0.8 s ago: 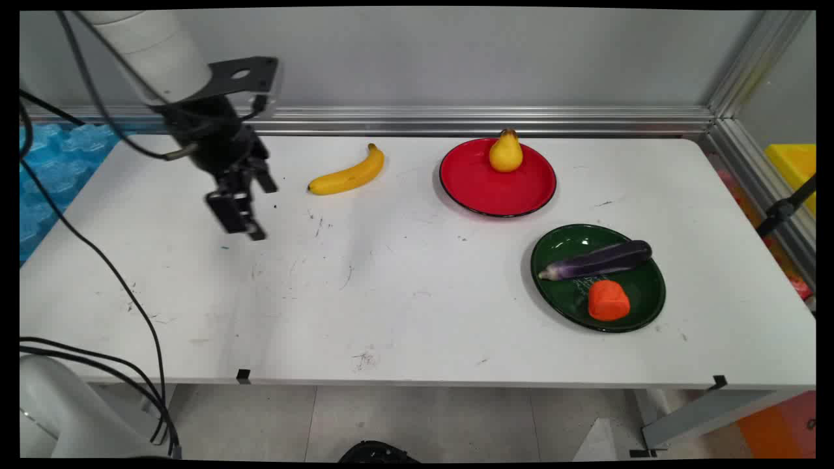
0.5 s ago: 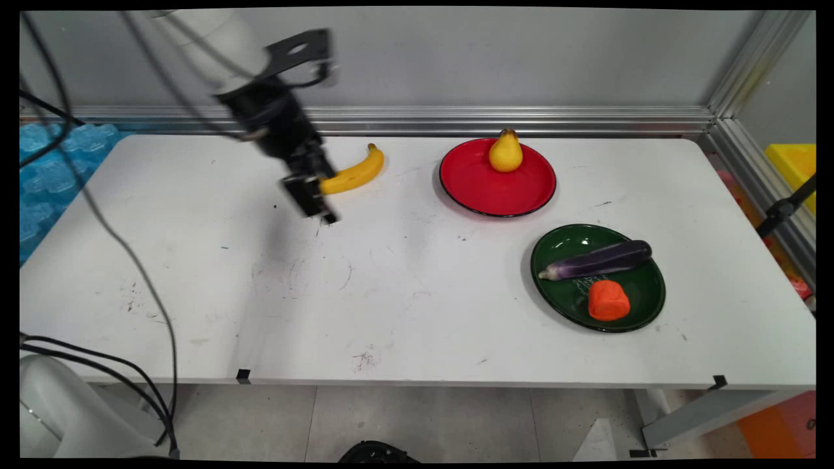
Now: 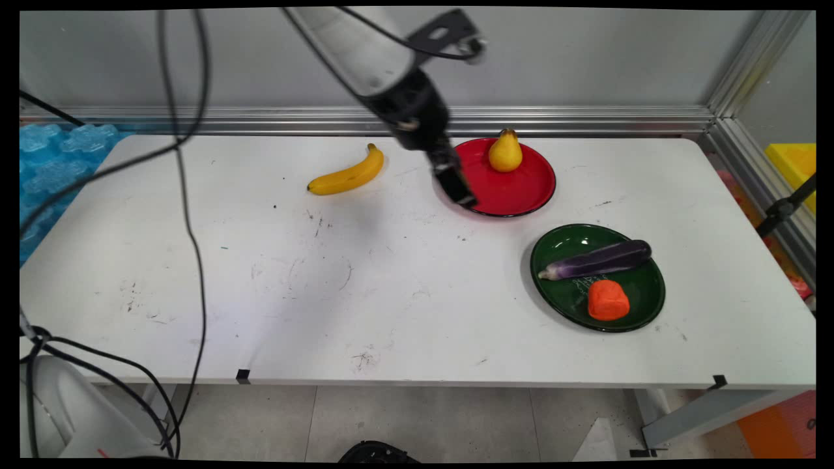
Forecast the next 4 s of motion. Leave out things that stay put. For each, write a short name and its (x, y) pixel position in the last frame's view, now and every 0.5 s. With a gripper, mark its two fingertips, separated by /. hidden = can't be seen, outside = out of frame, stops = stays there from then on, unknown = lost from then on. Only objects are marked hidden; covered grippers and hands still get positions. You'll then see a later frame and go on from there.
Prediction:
purple eggplant: (599, 261) (599, 261) (599, 261) (599, 261) (599, 261) (593, 258) (589, 242) (556, 225) (489, 222)
robot gripper: (470, 205)/(457, 167) (551, 222)/(538, 184) (579, 239)/(567, 204) (603, 256)/(593, 225) (612, 263)/(606, 245) (608, 261)/(602, 245) (602, 244)/(597, 229) (567, 226)/(563, 212) (496, 226)/(493, 210)

